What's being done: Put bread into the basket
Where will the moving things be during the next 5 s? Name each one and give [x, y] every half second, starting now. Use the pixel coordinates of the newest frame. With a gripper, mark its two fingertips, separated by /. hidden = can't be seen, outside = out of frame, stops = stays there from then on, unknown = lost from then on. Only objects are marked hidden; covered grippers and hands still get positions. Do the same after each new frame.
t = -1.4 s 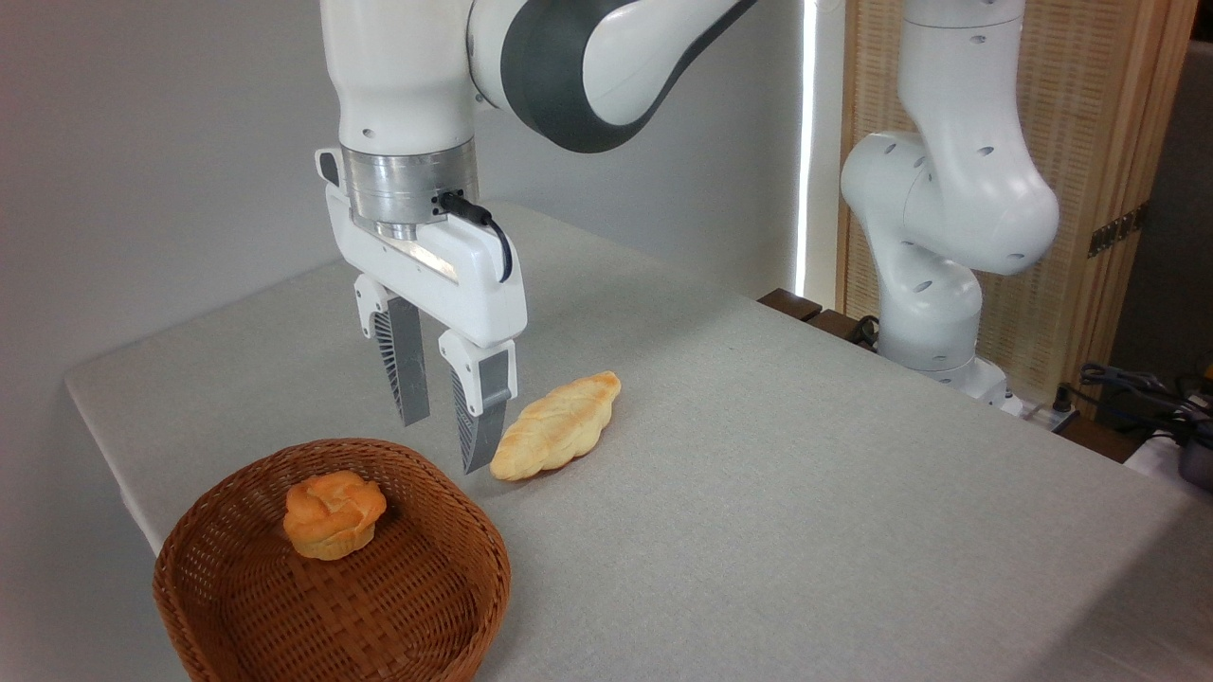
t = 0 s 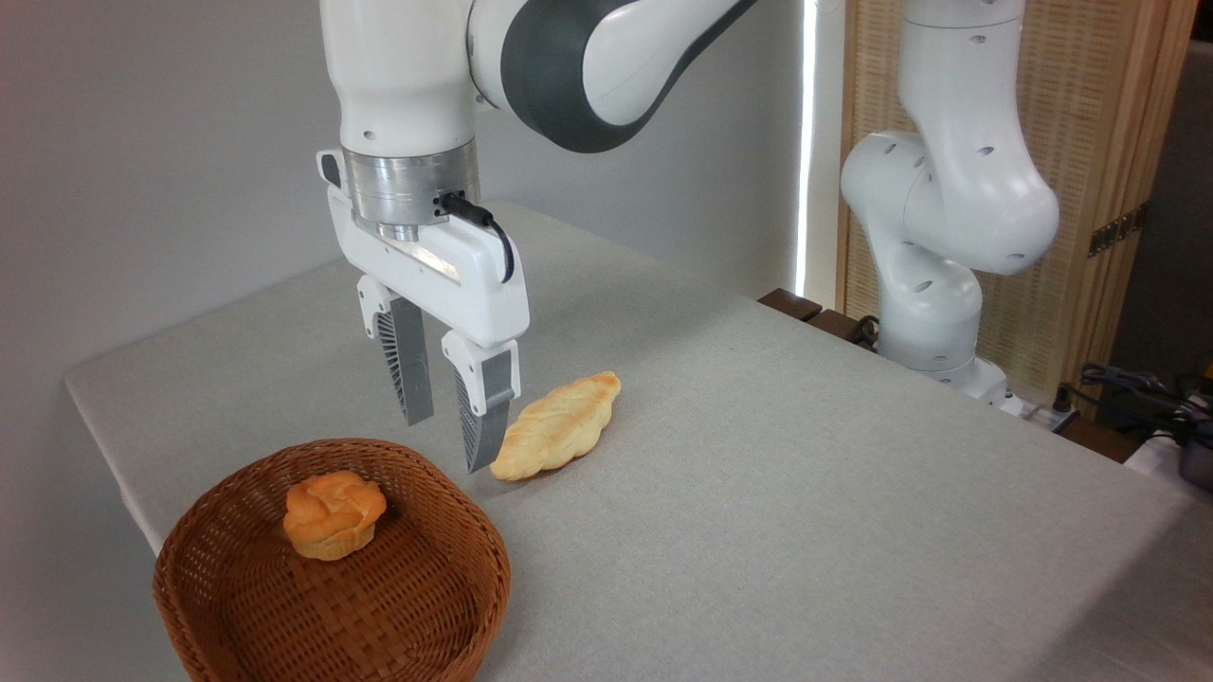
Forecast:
robot gripper: [421, 419]/[481, 468] [421, 419]/[481, 468] [421, 419]/[481, 468] [421, 419]/[481, 468] [419, 419]/[480, 466] [443, 417]/[502, 463] [492, 423]/[553, 462] [520, 429]/[580, 465] stops

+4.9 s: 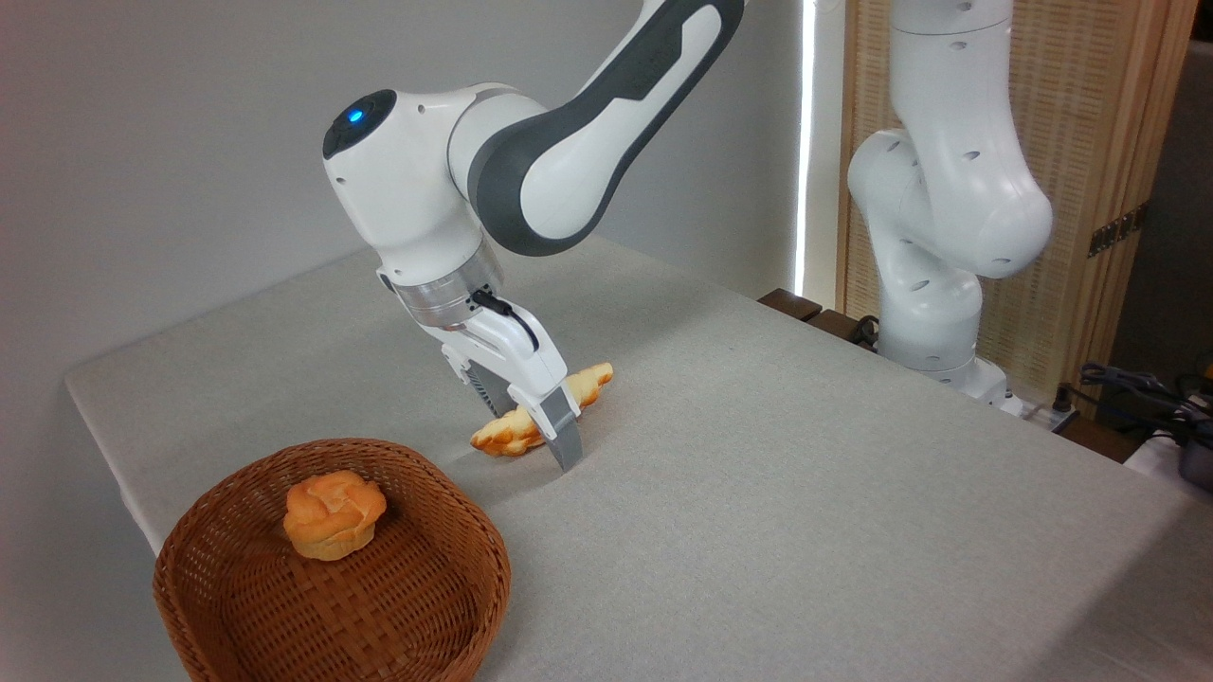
long pale twisted bread: [542, 415] [542, 415] [542, 415] [542, 415] [542, 414] [528, 406] [471, 399] [382, 434] [364, 524] [373, 565] [373, 565]
robot gripper: [516, 430]/[572, 466] [517, 430]/[567, 463] [519, 431]/[556, 455] [519, 432]/[550, 450] [518, 431]/[547, 448] [501, 420]/[530, 438] [436, 407]/[470, 428] [339, 419]/[380, 444] [300, 428]/[346, 457] [356, 424]/[416, 461] [420, 405]/[483, 448]

